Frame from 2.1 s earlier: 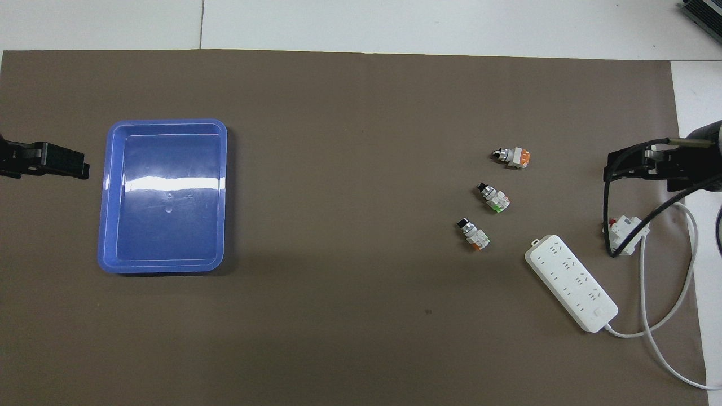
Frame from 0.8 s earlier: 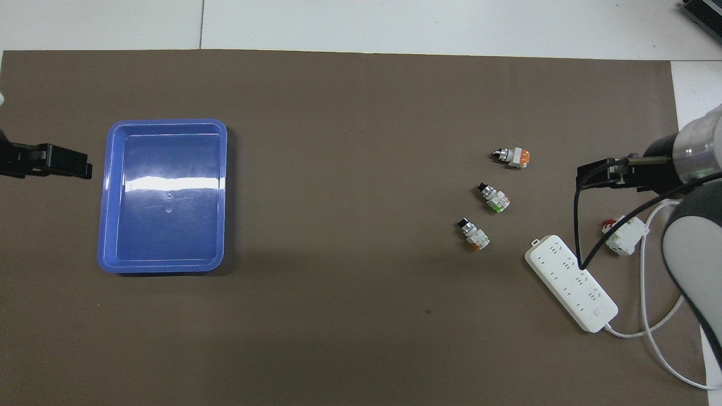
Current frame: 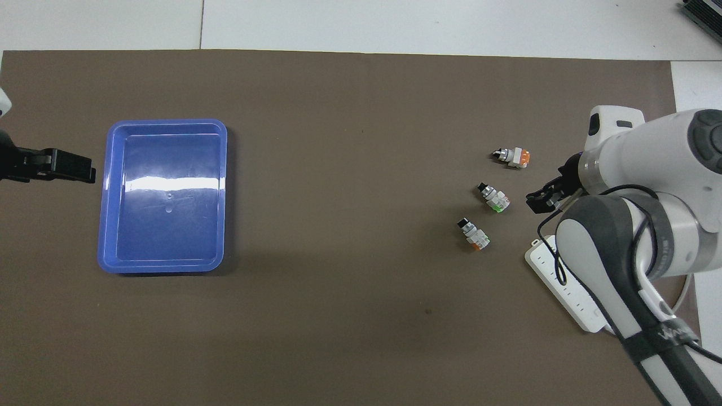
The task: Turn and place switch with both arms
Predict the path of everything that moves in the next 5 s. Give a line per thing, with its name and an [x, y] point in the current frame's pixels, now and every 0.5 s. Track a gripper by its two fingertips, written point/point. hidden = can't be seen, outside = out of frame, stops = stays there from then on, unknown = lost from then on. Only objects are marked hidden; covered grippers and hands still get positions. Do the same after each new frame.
robot's right gripper: [561, 172]/[532, 197] [533, 176]/[509, 201] [515, 186]/[493, 210] [513, 188]/[492, 213] [512, 187]/[493, 212] [508, 187]/[489, 211] [504, 189]/[489, 209] [504, 191]/[489, 211] [504, 193]/[490, 213] [506, 195]/[491, 215] [505, 199]/[497, 209]

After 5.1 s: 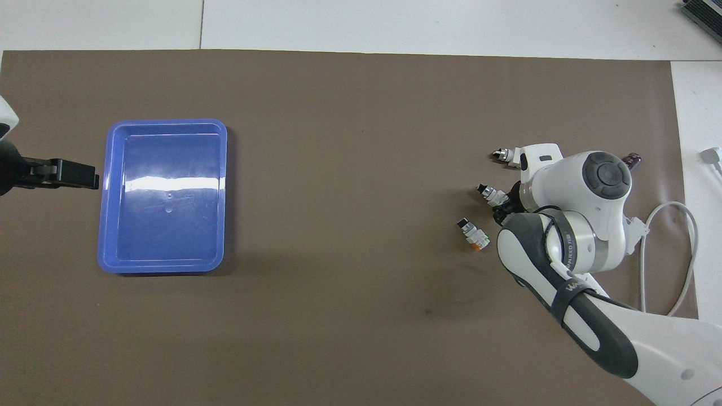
grey rotary switch with green base: [494, 196] [483, 184] [446, 170] [396, 166] [369, 165] [346, 175] [328, 185] [334, 177] stops
robot's left gripper: [93, 181]/[32, 182] [93, 182]/[33, 182] [104, 181]/[48, 183] [139, 179]/[101, 187] [188, 152]/[170, 165] [235, 123]/[222, 140] [252, 135]/[241, 149] [286, 165]/[276, 176] [303, 165]/[293, 176] [313, 165]/[303, 176] [317, 166]/[309, 175]
robot's right gripper: [505, 199]/[497, 209] [503, 184]/[495, 195] [452, 164]/[444, 177] [396, 165]/[389, 179] [374, 166]/[369, 182] [339, 184]/[335, 201] [340, 182]/[336, 199] [347, 174]/[342, 191] stops

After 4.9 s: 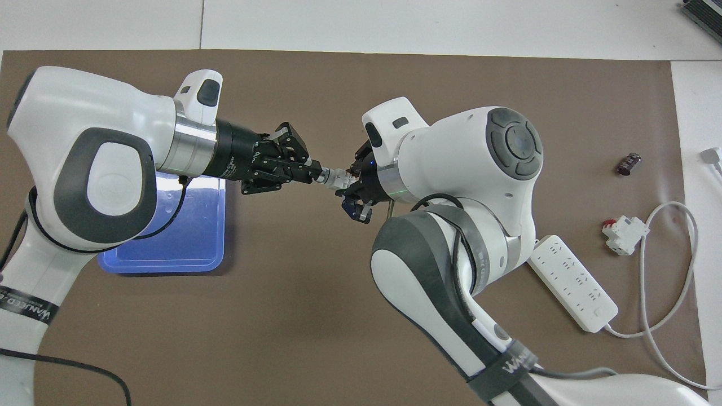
grey rotary switch with green base: [334, 177] [334, 177] [336, 177] [336, 177] [336, 177] [333, 181] [327, 189] [323, 194] [325, 195] [325, 199] [289, 190]
robot's left gripper: [317, 166]/[309, 176] [316, 167]/[310, 174] [316, 168]/[313, 172] [316, 168]/[313, 172] [316, 167]/[312, 170] [314, 172]/[310, 173] [304, 185]/[301, 183] [299, 191]/[296, 187] [299, 192]/[297, 188] [307, 213]/[305, 209] [283, 207]/[280, 204]
robot's right gripper: [346, 175]/[342, 192] [346, 175]/[342, 192] [348, 175]/[343, 191] [348, 175]/[344, 191] [348, 174]/[343, 191] [346, 177]/[341, 193] [340, 185]/[336, 202] [337, 189]/[333, 206] [338, 190]/[334, 207] [351, 168]/[335, 212] [355, 163]/[338, 210]

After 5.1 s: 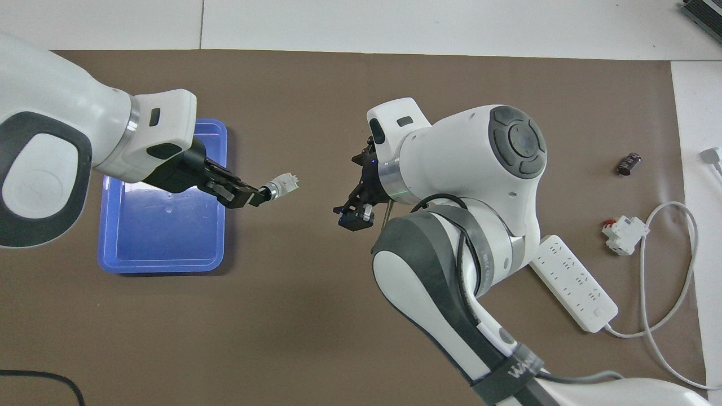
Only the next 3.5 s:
grey rotary switch with green base: [279, 187] [185, 180] [122, 191] [121, 210] [136, 225] stops
robot's left gripper: [257, 198]/[254, 195] [135, 183]/[131, 181] [98, 200]/[93, 200] [109, 221]/[105, 221] [122, 234]/[117, 233] [102, 183]/[71, 181] [61, 144]/[12, 142] [39, 152]/outside
robot's right gripper: [357, 161]/[340, 207] [422, 149]/[402, 194] [527, 135]/[501, 174] [607, 125]/[568, 153] [644, 122]/[587, 127] [656, 154]/[597, 147] [683, 177]/[621, 168] [683, 180]/[621, 171]

